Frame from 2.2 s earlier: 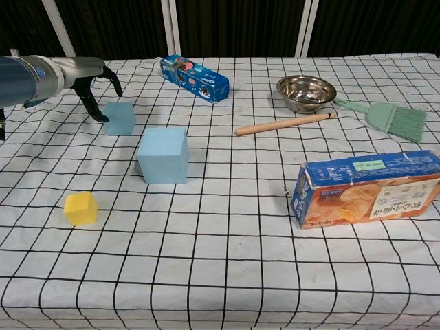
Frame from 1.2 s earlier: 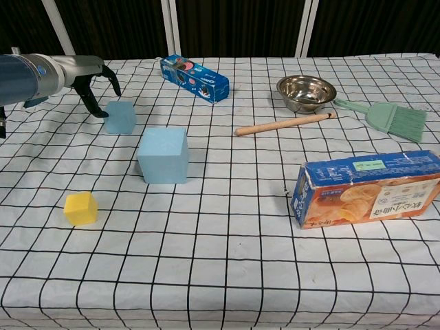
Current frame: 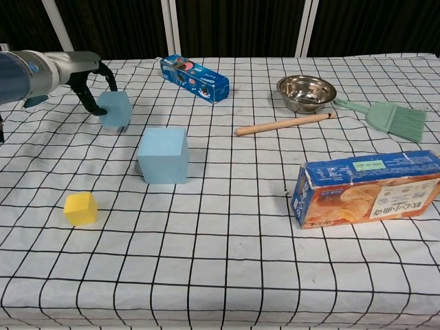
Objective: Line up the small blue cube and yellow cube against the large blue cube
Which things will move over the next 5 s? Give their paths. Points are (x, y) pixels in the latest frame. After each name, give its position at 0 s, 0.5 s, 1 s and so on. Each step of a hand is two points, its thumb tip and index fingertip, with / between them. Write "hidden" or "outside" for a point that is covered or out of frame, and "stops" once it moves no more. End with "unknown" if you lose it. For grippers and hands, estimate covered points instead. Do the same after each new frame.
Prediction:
small blue cube: (114, 109) (71, 131) (100, 152) (128, 155) (137, 156) stops
robot hand: (106, 113)/(115, 92) (60, 136)/(72, 112) (90, 157)/(103, 133) (120, 160)/(131, 136) (130, 162)/(140, 138) (137, 169)/(149, 135) (116, 161)/(133, 111) (71, 189)/(95, 139) (21, 228)/(54, 181) (56, 223)/(80, 185) (79, 217)/(97, 185)

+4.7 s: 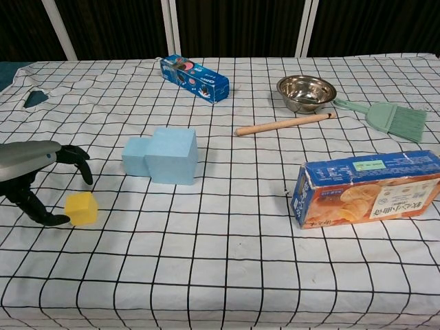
yellow cube: (81, 208) (82, 207) (80, 202) (79, 199) (79, 199) (77, 167) (90, 124) (108, 139) (114, 147) (118, 154) (121, 156)
robot hand: (69, 219)/(91, 184) (85, 215)/(101, 186) (79, 211)/(94, 186) (77, 206)/(89, 185) (75, 204)/(86, 184) (75, 173)/(83, 152) (89, 129)/(94, 110) (106, 144)/(111, 126) (113, 152)/(118, 135) (117, 158)/(122, 141) (121, 161)/(126, 143)

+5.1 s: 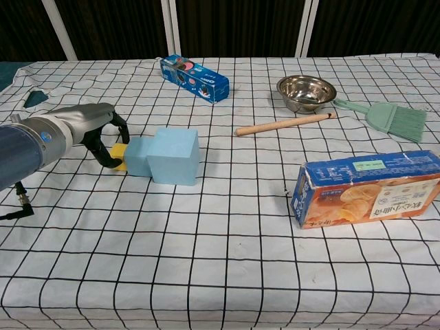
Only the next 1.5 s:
robot hand: (122, 162)/(126, 144) (126, 164)/(129, 144) (122, 167)/(133, 126) (41, 131)/(56, 69)

